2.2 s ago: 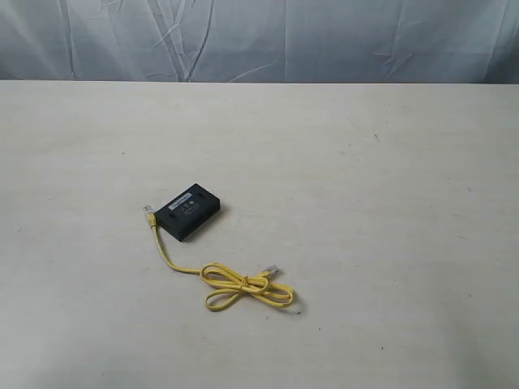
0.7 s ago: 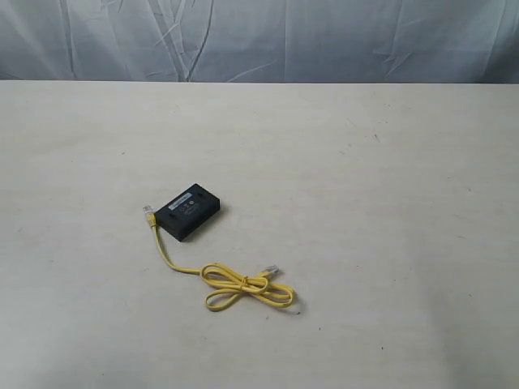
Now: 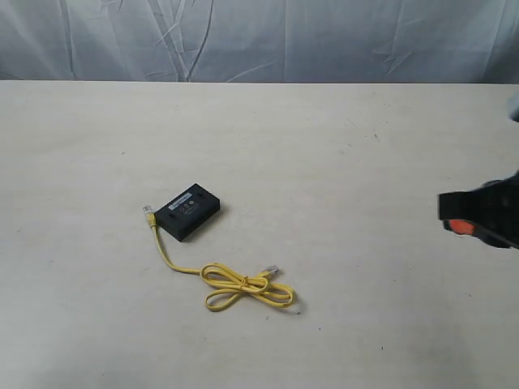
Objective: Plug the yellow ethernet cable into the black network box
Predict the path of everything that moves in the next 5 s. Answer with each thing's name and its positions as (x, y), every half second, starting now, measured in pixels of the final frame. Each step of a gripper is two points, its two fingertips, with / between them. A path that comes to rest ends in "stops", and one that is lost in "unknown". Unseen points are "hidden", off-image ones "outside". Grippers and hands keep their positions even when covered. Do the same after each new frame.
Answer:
yellow ethernet cable: (230, 277) (230, 277) (230, 277) (230, 277) (248, 275) (293, 270) (337, 264) (328, 261) (324, 258) (313, 264) (307, 263)
robot's left gripper: outside outside outside outside outside outside outside outside (85, 142)/(85, 142) (178, 183)/(178, 183) (184, 198)/(185, 198)
robot's right gripper: (447, 221)/(447, 221) (203, 222)/(203, 222) (143, 242)/(145, 241) (139, 246)/(163, 233) (154, 246)/(157, 244) (169, 216)/(171, 214) (253, 258)/(255, 257) (241, 245)/(243, 244) (240, 247)/(241, 245) (230, 261)/(231, 259) (225, 259)/(226, 257)

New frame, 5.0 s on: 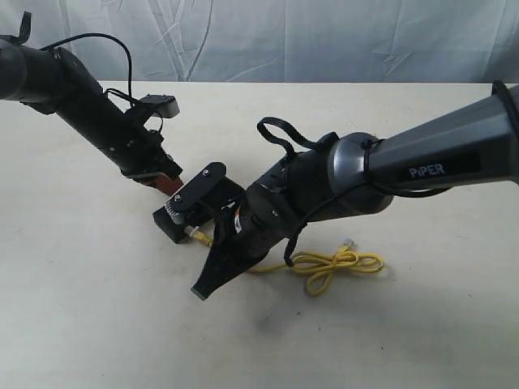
yellow ethernet cable: (307, 263) (305, 261) (312, 260) (323, 260) (323, 258) (318, 256) (313, 255) stops
robot's left gripper: (184, 198)/(185, 198) (178, 204)/(178, 204) (177, 205)/(177, 205) (177, 205)/(177, 205) (177, 205)/(177, 205) (177, 205)/(177, 205) (177, 205)/(177, 205) (177, 205)/(177, 205) (180, 206)/(181, 206) (167, 201)/(168, 201) outside
robot's right gripper: (225, 259)/(226, 257) (229, 263)/(230, 261) (232, 264)/(233, 263) (250, 260)/(251, 259) (243, 259)/(244, 257) (236, 255)/(237, 253) (234, 254)/(236, 252) (230, 251)/(231, 249) (232, 252)/(233, 251) (221, 263)/(246, 241) (401, 153)/(401, 153)

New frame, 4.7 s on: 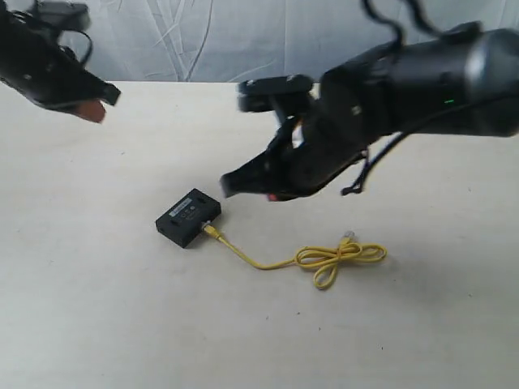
robot's left gripper: (107, 122)/(107, 122) outside outside outside outside outside outside outside outside outside outside
robot's right gripper: (265, 196)/(268, 195) (461, 137)/(462, 137) outside outside outside outside stops

